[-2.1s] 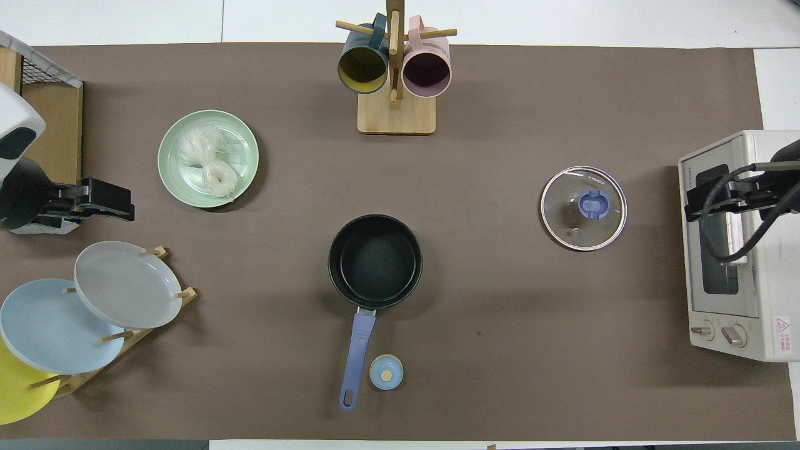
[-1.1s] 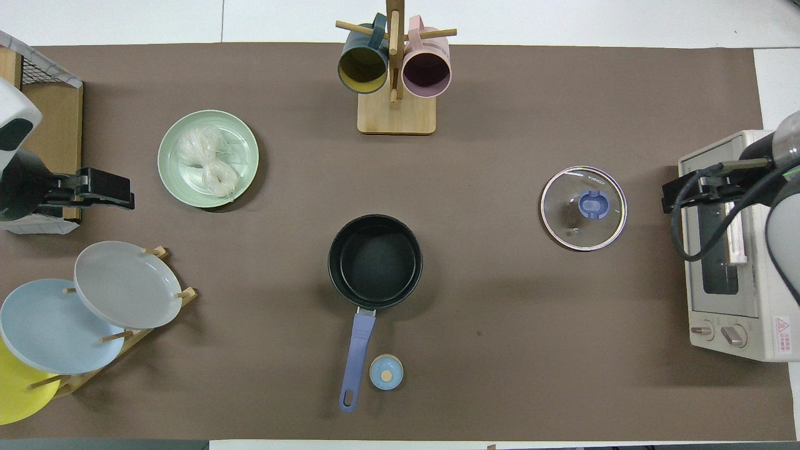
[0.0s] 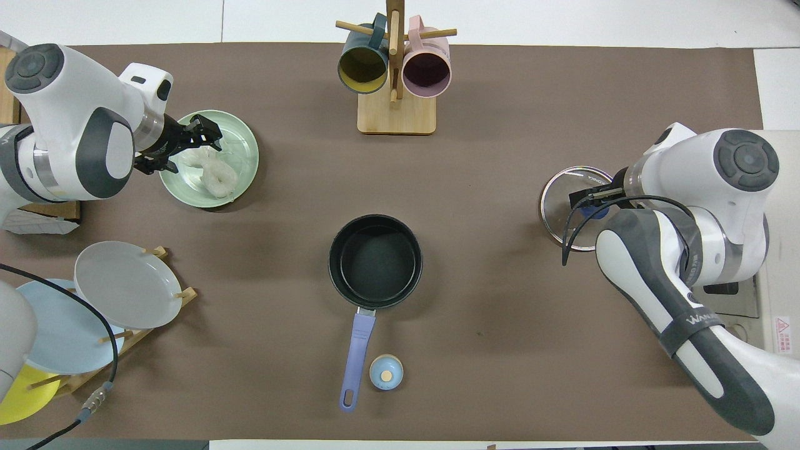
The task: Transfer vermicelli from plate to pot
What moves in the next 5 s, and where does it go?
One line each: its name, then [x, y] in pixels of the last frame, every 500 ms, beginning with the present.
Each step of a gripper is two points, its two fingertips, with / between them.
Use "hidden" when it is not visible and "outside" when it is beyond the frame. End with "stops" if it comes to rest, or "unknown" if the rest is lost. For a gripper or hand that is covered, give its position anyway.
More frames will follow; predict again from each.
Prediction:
white vermicelli bundle: [209, 159] [209, 159] [209, 161] [208, 158] [220, 165] [276, 210] [375, 279] [381, 287] [383, 277] [376, 270] [374, 265]
glass lid with blue knob: [582, 209] [582, 209] [582, 209] [578, 207] [573, 201] [568, 195] [567, 194] [553, 198] [506, 213] [472, 227] [432, 239]
robot's left gripper: [216, 146]/[176, 166] [219, 144]/[181, 166] [218, 147]/[187, 164] [208, 146]/[197, 152] [200, 135]/[189, 141] [277, 176]/[263, 184] [371, 254]/[358, 260] [375, 265]/[363, 270] [379, 255]/[368, 260] [365, 231]/[323, 248] [220, 204]/[162, 221]
robot's right gripper: [621, 194]/[575, 202] [613, 199]/[570, 209] [607, 199]/[571, 209] [598, 200]/[569, 209] [593, 188]/[562, 199] [591, 181]/[559, 193] [593, 180]/[559, 192] [579, 184]/[542, 194] [531, 202]/[492, 209] [501, 218]/[461, 223] [458, 232]/[418, 232]

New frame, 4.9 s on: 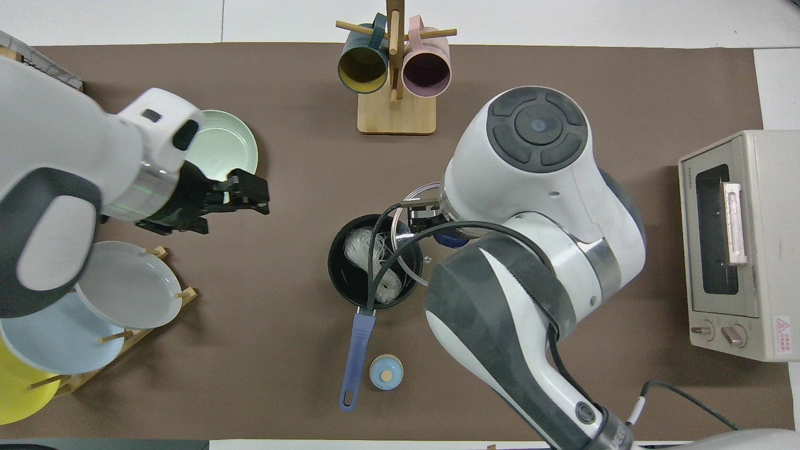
glass lid with blue knob: [442, 235] [396, 250] hidden hidden hidden hidden hidden [374, 261] stops
robot's left gripper: [263, 206]/[207, 224] [155, 206]/[92, 215] [146, 202]/[82, 211] [133, 190]/[67, 199] [138, 190]/[72, 198] [136, 191]/[71, 200] [137, 192]/[72, 199] [133, 192]/[67, 200] [130, 192]/[63, 200] stops
robot's right gripper: [469, 229]/[429, 230] [421, 246]/[383, 245] [398, 256]/[363, 257] [389, 258]/[355, 257] [388, 259]/[354, 257] [388, 259]/[354, 256] [392, 256]/[347, 253] [412, 233]/[359, 230] [529, 190]/[468, 187] [680, 190]/[607, 195] [725, 200]/[653, 203]

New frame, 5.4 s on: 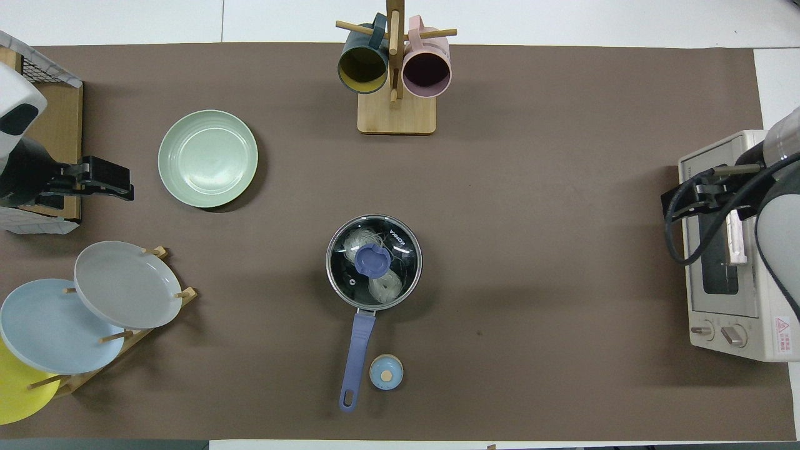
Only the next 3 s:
robot's right gripper: [739, 213]/[670, 217] [757, 214]/[689, 217] [769, 212]/[704, 209] [768, 211]/[704, 210] [771, 210]/[706, 208] [766, 204]/[699, 207] [767, 202]/[700, 205]

